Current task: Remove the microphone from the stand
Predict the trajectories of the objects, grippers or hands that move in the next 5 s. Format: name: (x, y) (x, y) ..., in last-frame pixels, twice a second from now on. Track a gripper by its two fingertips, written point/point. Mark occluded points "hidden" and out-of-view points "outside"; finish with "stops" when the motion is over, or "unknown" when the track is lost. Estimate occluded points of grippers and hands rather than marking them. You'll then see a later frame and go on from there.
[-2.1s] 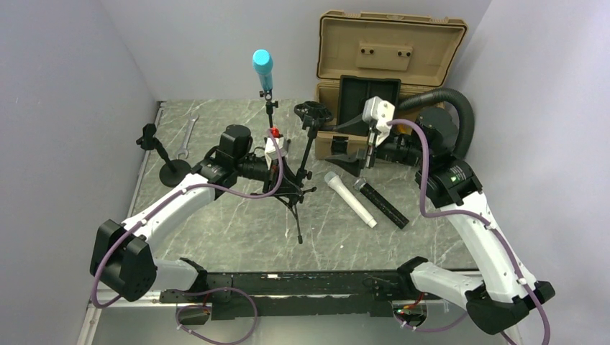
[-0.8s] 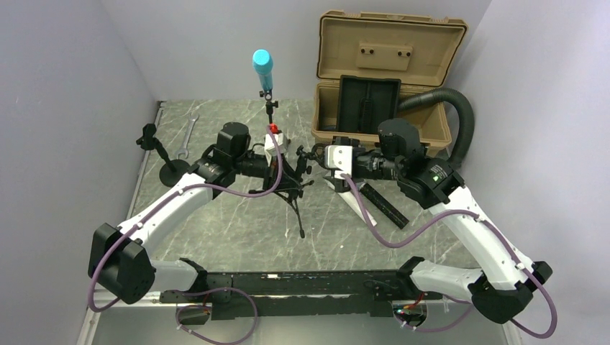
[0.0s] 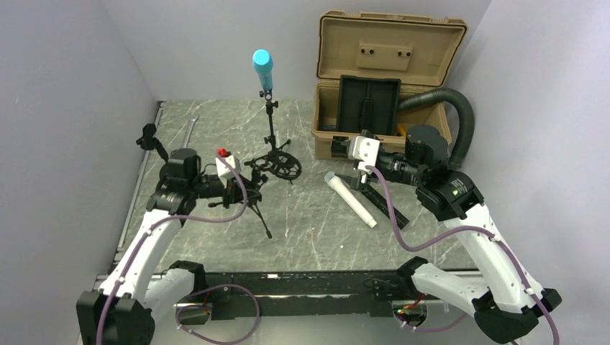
black tripod stand with shock mount: (258, 187) (238, 171) (219, 157) (209, 152) stops
robot's left gripper: (260, 190)/(260, 191) (234, 174)/(235, 175) (219, 158)/(220, 158) (212, 150)/(214, 150) (205, 148)/(212, 150) (189, 142)/(214, 151) (179, 144)/(207, 159) (224, 139)/(244, 160) (254, 123)/(270, 137) (267, 108)/(277, 118) (278, 116)/(279, 117)
robot's right gripper: (335, 173)/(341, 145) (337, 171)/(344, 142) (338, 170)/(346, 141) (337, 170)/(345, 142) (336, 173)/(344, 144) (333, 174)/(343, 140) (326, 171)/(337, 139) (323, 169)/(334, 140) (332, 166)/(347, 140) stops

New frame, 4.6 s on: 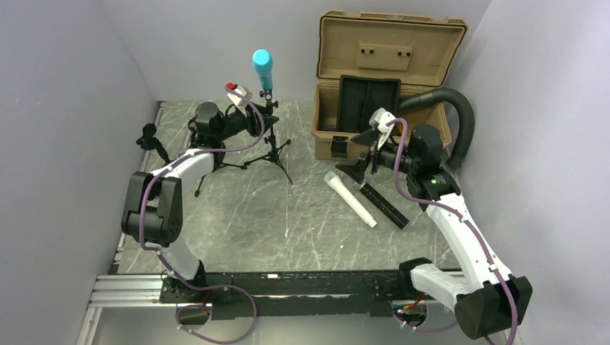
blue microphone: (263, 70) (258, 66) (270, 81) (277, 112) (279, 125) (281, 129) (283, 134) (282, 131) (276, 129) (302, 132) (330, 157)
black tripod stand with ring clip: (272, 139) (272, 142) (279, 157) (284, 180) (285, 189) (286, 192) (288, 195) (288, 195) (289, 195) (288, 194) (282, 190)
robot's left gripper: (272, 111)/(279, 118) (278, 118)/(279, 119) (287, 134)/(288, 134) (293, 160)/(293, 161) (297, 179)/(297, 180) (298, 180)/(298, 181) (299, 181)/(299, 182) (299, 181)/(299, 183) (300, 181)/(300, 183) (296, 179)/(296, 180) (290, 178)/(290, 179)
robot's right gripper: (336, 164)/(351, 139) (336, 165)/(350, 140) (336, 166)/(350, 141) (331, 173)/(342, 147) (312, 163)/(318, 128) (285, 161)/(285, 124) (280, 152)/(279, 138) (279, 151)/(279, 136) (273, 152)/(272, 136) (308, 147)/(311, 131) (334, 181)/(339, 170)

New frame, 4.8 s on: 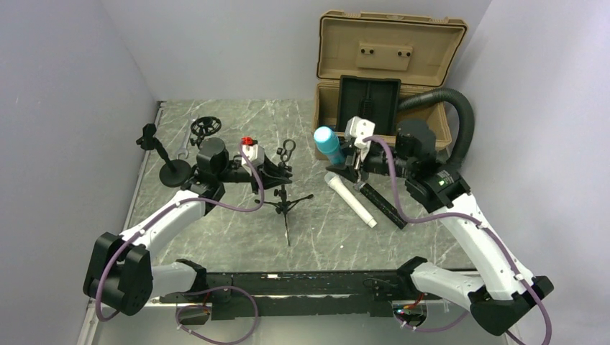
blue microphone: (329, 146) (333, 174) (336, 203) (334, 208) stops
black tripod stand with ring clip: (284, 191) (279, 189) (275, 188) (273, 184) (271, 183) (270, 182) (270, 182) (269, 181) (269, 179) (271, 173) (275, 168)
robot's left gripper: (291, 178)/(291, 179) (287, 176)/(287, 177) (282, 174)/(282, 176) (280, 169)/(280, 170) (279, 167)/(280, 169) (277, 166)/(278, 168) (277, 166)/(277, 168) (275, 167)/(276, 168) (276, 160)/(277, 162) (275, 145)/(276, 146) (278, 139)/(279, 140)
robot's right gripper: (327, 166)/(330, 154) (340, 201)/(345, 192) (332, 215)/(337, 210) (328, 219)/(335, 214) (326, 218)/(332, 212) (328, 218)/(336, 210) (331, 218)/(340, 210) (327, 216)/(341, 201) (313, 199)/(321, 178) (291, 191)/(293, 172) (281, 188)/(282, 172)

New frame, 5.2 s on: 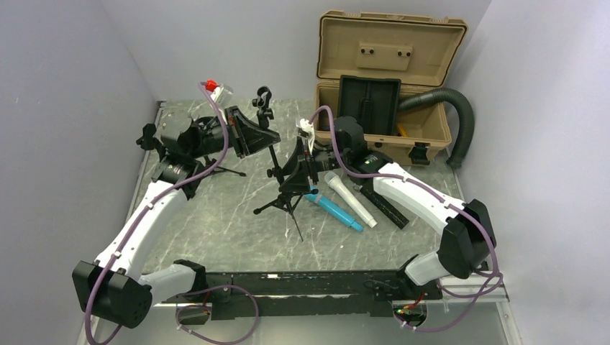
black tripod stand with ring clip: (277, 166) (277, 163) (284, 160) (294, 158) (296, 160) (299, 159) (302, 161) (304, 164) (308, 160) (313, 155) (314, 153)
robot's left gripper: (279, 136)/(279, 137) (280, 132)/(280, 133) (272, 130)/(281, 151) (281, 154)/(286, 181) (290, 160)/(292, 175) (292, 162)/(294, 175) (296, 168)/(296, 169) (304, 178)/(304, 181) (304, 175)/(301, 189) (293, 155)/(299, 180) (303, 148)/(306, 166)
robot's right gripper: (278, 188)/(279, 174) (277, 188)/(277, 185) (282, 191)/(282, 189) (290, 184)/(290, 182) (293, 185)/(293, 182) (294, 185)/(294, 182) (295, 184)/(295, 182) (304, 188)/(305, 185) (308, 182)/(309, 179) (310, 178)/(310, 176) (310, 177)/(310, 175)

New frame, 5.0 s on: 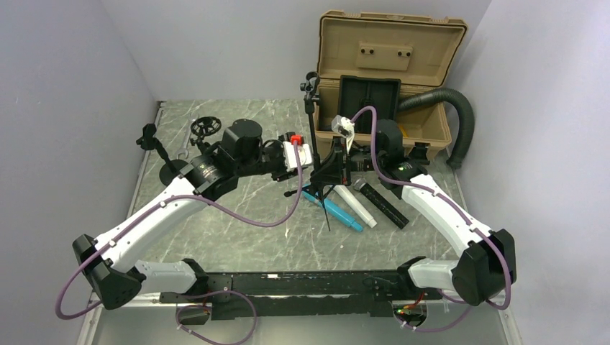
black tripod stand with ring clip: (315, 152) (315, 154) (318, 157) (322, 159) (329, 159) (328, 171) stops
robot's left gripper: (304, 150)/(307, 166) (309, 158)/(310, 163) (314, 166)/(315, 170) (318, 170)/(318, 173) (313, 168)/(311, 187) (299, 147)/(306, 176) (314, 154)/(320, 181) (319, 154)/(325, 179) (315, 154)/(317, 175) (322, 153)/(324, 171) (321, 156)/(322, 163)
robot's right gripper: (310, 177)/(310, 174) (311, 178)/(311, 175) (316, 181)/(316, 178) (319, 180)/(319, 177) (324, 173)/(325, 170) (323, 174)/(324, 171) stops

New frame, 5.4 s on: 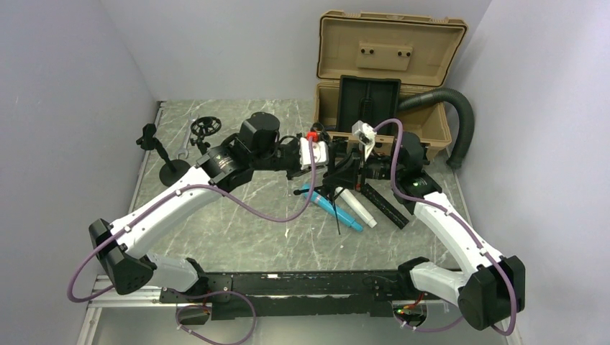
blue microphone: (332, 208) (332, 208) (332, 208) (332, 208) (332, 208) (332, 208) (332, 208) (332, 208) (332, 208) (325, 215) (320, 223)
black tripod stand with ring clip: (327, 175) (327, 175) (327, 175) (327, 173) (327, 174) (327, 174) (327, 178) (327, 184) (327, 189) (326, 194) (322, 191)
robot's left gripper: (324, 160)/(325, 166) (327, 156)/(331, 182) (336, 155)/(341, 174) (336, 145)/(338, 154) (336, 144)/(339, 158) (339, 153)/(342, 169) (341, 157)/(343, 164) (342, 159)/(342, 164) (339, 163)/(340, 168) stops

